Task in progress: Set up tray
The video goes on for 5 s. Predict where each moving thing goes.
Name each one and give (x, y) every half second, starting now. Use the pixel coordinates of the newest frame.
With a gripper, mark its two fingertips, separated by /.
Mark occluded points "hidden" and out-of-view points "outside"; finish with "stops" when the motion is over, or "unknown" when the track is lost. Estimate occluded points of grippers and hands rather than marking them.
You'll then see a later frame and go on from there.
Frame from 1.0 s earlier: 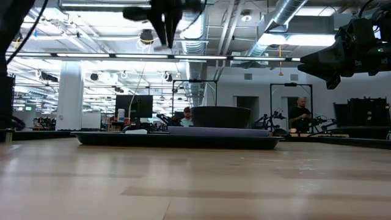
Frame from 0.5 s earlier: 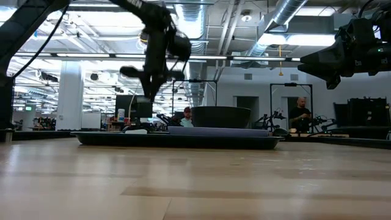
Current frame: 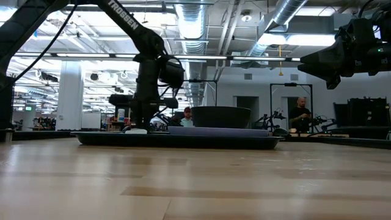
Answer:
robot's left gripper: (141, 133)/(142, 133) (144, 133)/(145, 133) (139, 137)/(145, 137) (144, 125)/(153, 125) (196, 63)/(203, 60) outside outside outside (95, 35)/(89, 27) (101, 41)/(95, 34) (103, 49)/(98, 45)

